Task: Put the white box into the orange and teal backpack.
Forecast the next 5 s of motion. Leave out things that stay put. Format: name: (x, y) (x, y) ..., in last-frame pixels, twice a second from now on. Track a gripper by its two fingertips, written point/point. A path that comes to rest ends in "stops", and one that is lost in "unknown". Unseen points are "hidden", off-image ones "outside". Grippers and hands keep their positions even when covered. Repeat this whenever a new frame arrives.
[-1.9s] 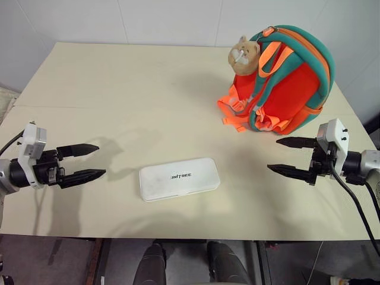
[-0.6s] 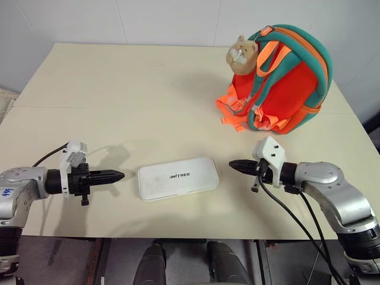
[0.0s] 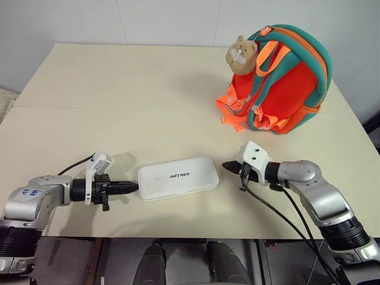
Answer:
white box: (179, 179) (180, 178) (180, 178) (180, 179) (180, 179) (180, 179) (180, 178) (180, 177) (181, 175) (178, 161) (178, 140)
left gripper: (138, 186)/(139, 188) (140, 178)/(140, 180) (139, 177)/(140, 179) (130, 167)/(134, 172) (123, 159)/(128, 161) (129, 168)/(133, 165) (137, 174)/(143, 168) (146, 175)/(153, 169) (150, 175)/(157, 170) (147, 163)/(153, 158) (148, 148)/(152, 142)
right gripper: (223, 164)/(222, 166) (220, 171)/(220, 173) (225, 172)/(225, 174) (236, 163)/(233, 174) (234, 156)/(229, 181) (226, 156)/(221, 183) (222, 154)/(219, 182) (221, 153)/(218, 181) (222, 154)/(219, 181) (237, 132)/(224, 156) (262, 97)/(242, 110)

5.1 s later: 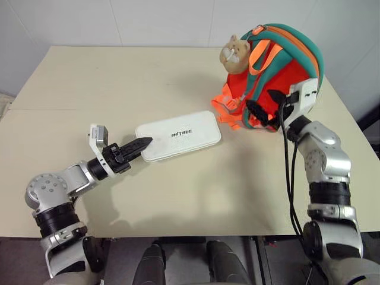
white box: (178, 136) (175, 137) (169, 130) (145, 124) (112, 119) (105, 103) (95, 86) (95, 91) (93, 97) (121, 127) (154, 129)
orange and teal backpack: (281, 81) (273, 80) (274, 78) (259, 85) (232, 101) (225, 122) (223, 141) (222, 142) (221, 139) (224, 138) (225, 135)
plush hamster keychain: (243, 57) (235, 56) (233, 53) (218, 65) (190, 88) (180, 124) (176, 157) (181, 164) (179, 157) (178, 162) (172, 154)
left gripper: (148, 145)/(153, 139) (146, 149)/(151, 142) (141, 145)/(145, 137) (118, 138)/(122, 131) (87, 132)/(91, 124) (72, 119)/(77, 112) (55, 105)/(60, 99) (43, 103)/(52, 103) (33, 102)/(45, 110) (68, 122)/(79, 139) (111, 123)/(118, 142)
right gripper: (267, 90)/(246, 100) (257, 77)/(233, 80) (251, 73)/(233, 74) (235, 76)/(222, 79) (214, 87)/(205, 91) (210, 132)/(204, 138) (210, 176)/(206, 184) (215, 177)/(211, 185) (212, 170)/(208, 178) (210, 167)/(206, 174) (208, 165)/(204, 172)

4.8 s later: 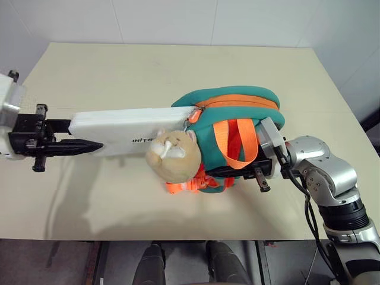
white box: (141, 131) (173, 125) (202, 122) hidden hidden hidden hidden hidden hidden hidden hidden
orange and teal backpack: (226, 136) (224, 134) (223, 133) (223, 131) (221, 131) (219, 131) (218, 129) (216, 129) (208, 127) (204, 126) (208, 126)
plush hamster keychain: (174, 156) (169, 151) (165, 145) (164, 141) (166, 143) (171, 143) (174, 138) (162, 126) (131, 120) (124, 139) (135, 148)
left gripper: (94, 125)/(103, 145) (137, 120)/(139, 138) (176, 116)/(172, 131) (194, 116)/(190, 129) (156, 100)/(157, 127) (152, 114)/(159, 147) (167, 125)/(175, 149) (156, 116)/(161, 132) (123, 110)/(127, 124) (119, 132)/(120, 142) (132, 140)/(133, 150)
right gripper: (209, 166)/(205, 172) (207, 164)/(203, 171) (205, 163)/(201, 170) (202, 160)/(198, 167) (202, 159)/(198, 165) (201, 156)/(197, 162) (200, 153)/(195, 159) stops

